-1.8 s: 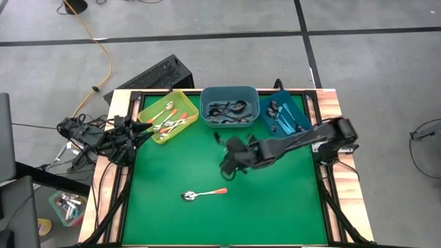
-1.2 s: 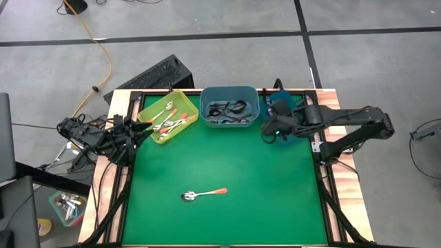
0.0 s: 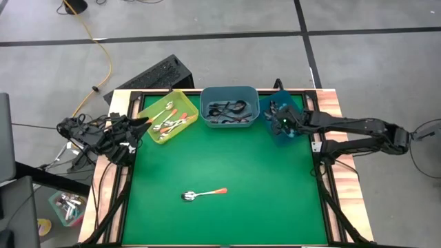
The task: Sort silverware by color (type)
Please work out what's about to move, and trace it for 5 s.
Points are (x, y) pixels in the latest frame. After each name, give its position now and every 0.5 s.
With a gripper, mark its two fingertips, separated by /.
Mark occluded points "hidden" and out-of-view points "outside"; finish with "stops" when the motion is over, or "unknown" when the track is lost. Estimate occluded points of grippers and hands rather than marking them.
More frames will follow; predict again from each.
orange-handled spoon: (203, 194) (203, 194) (203, 194) (203, 194) (203, 194) (203, 194) (203, 194) (204, 194) (196, 178) (186, 160) (173, 127)
robot's left gripper: (149, 119)/(151, 123) (151, 123)/(153, 128) (154, 130)/(154, 137) (155, 132)/(154, 139) (155, 133)/(155, 140) (155, 133)/(155, 140) (155, 133)/(155, 140) (155, 132)/(155, 139) stops
robot's right gripper: (281, 119)/(285, 117) (258, 117)/(263, 112) (229, 152)/(231, 145) (208, 187)/(208, 179) (201, 200)/(202, 188) (198, 195)/(199, 183) (200, 200)/(201, 190) (203, 193)/(203, 193) (205, 188)/(205, 187) (183, 166)/(183, 165) (168, 129)/(168, 129)

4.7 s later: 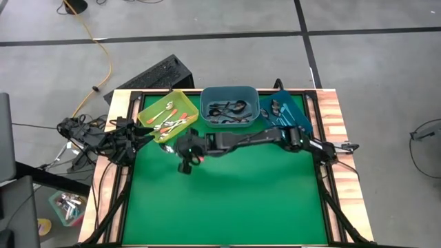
orange-handled spoon: (182, 152) (172, 119) (171, 107) (172, 111) (174, 115) stops
robot's left gripper: (154, 130)/(155, 136) (153, 128)/(154, 134) (153, 126)/(154, 131) (152, 125)/(154, 129) (152, 125)/(154, 129) (152, 126)/(154, 132) (153, 126)/(153, 132) (164, 136)/(163, 142) (167, 139)/(166, 144) stops
robot's right gripper: (176, 153)/(176, 153) (165, 116)/(165, 116) (164, 103)/(164, 102) (166, 104)/(167, 103) (169, 109)/(171, 103) (215, 76)/(217, 67) (281, 98)/(283, 90) (296, 117)/(296, 111) (287, 127)/(288, 122) (278, 140)/(279, 135) (277, 140)/(278, 135)

